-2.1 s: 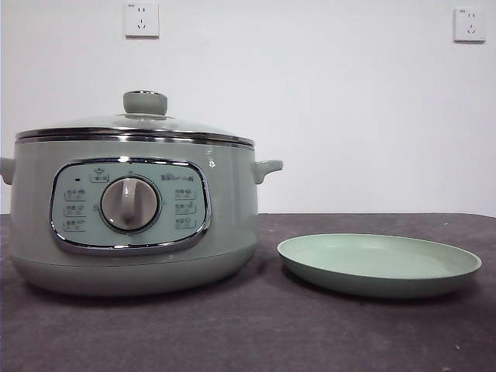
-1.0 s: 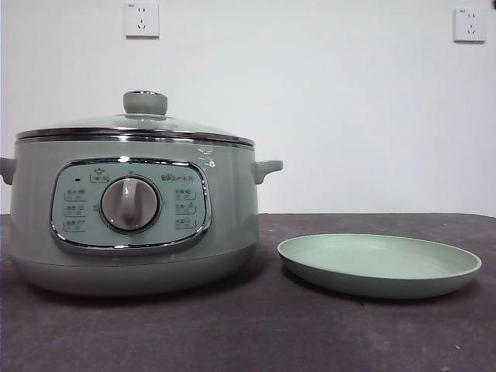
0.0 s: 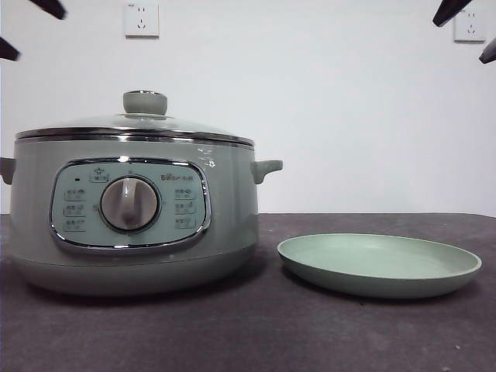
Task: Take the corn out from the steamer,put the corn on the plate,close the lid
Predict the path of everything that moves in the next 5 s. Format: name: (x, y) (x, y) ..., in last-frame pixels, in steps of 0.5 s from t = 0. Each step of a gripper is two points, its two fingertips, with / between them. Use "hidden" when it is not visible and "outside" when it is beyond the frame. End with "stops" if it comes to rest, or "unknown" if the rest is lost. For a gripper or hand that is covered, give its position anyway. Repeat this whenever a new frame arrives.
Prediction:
glass lid with knob: (136, 126) (136, 126) (136, 126) (118, 91) (91, 38) hidden hidden hidden hidden (1, 2) (37, 2)
yellow corn cob: hidden hidden hidden hidden hidden hidden hidden hidden (170, 119) (295, 46) (390, 82)
left gripper: (19, 57)/(64, 16) (97, 78)/(142, 49) (128, 107)/(171, 92) (115, 78)/(150, 72) (85, 22)/(118, 17) outside outside outside outside outside outside
right gripper: (436, 24)/(481, 60) (436, 24)/(481, 60) (436, 24)/(481, 60) (401, 26)/(445, 66) (294, 42)/(337, 82) (184, 92)/(234, 115) (138, 162)/(186, 166) (139, 181)/(177, 175) (154, 124)/(184, 110) (279, 52)/(303, 36) (372, 91)/(397, 71)

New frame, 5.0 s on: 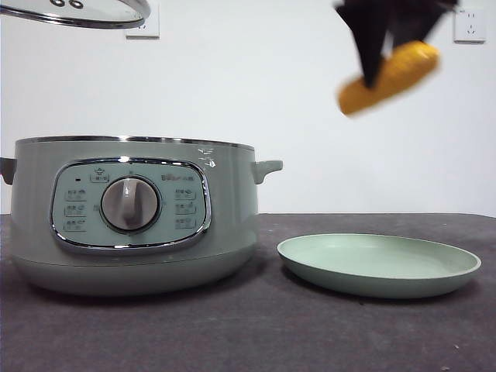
glass lid with knob: (37, 2) (39, 1) (40, 0) (43, 2) (55, 9) (89, 44) (122, 95) (129, 119) (131, 124) (136, 126) (135, 126)
yellow corn cob: (388, 78) (427, 164) (406, 222) (388, 242) (389, 255) stops
left gripper: outside outside outside outside outside (87, 25)/(127, 20) (119, 72)/(160, 69) (129, 103)/(168, 101) (130, 110)/(168, 106) (134, 111)/(172, 106) (106, 45)/(158, 25)
right gripper: (370, 88)/(395, 67) (405, 174)/(428, 157) (385, 229)/(413, 215) (367, 249)/(400, 236) (361, 255)/(403, 246) (368, 191)/(410, 192) (391, 105)/(434, 113) (420, 91)/(465, 98) (425, 94)/(470, 102) (431, 99)/(477, 106) (435, 88)/(480, 96)

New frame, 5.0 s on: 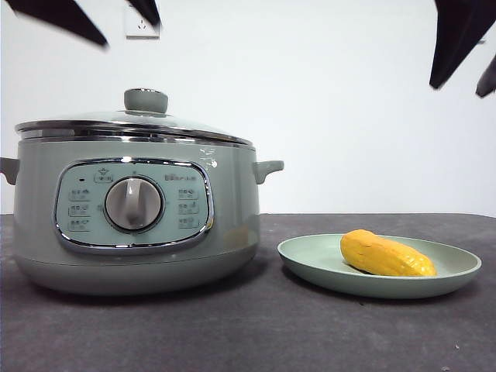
left gripper: (106, 45)/(158, 25) outside outside (0, 81)/(6, 43) outside outside outside outside outside outside outside

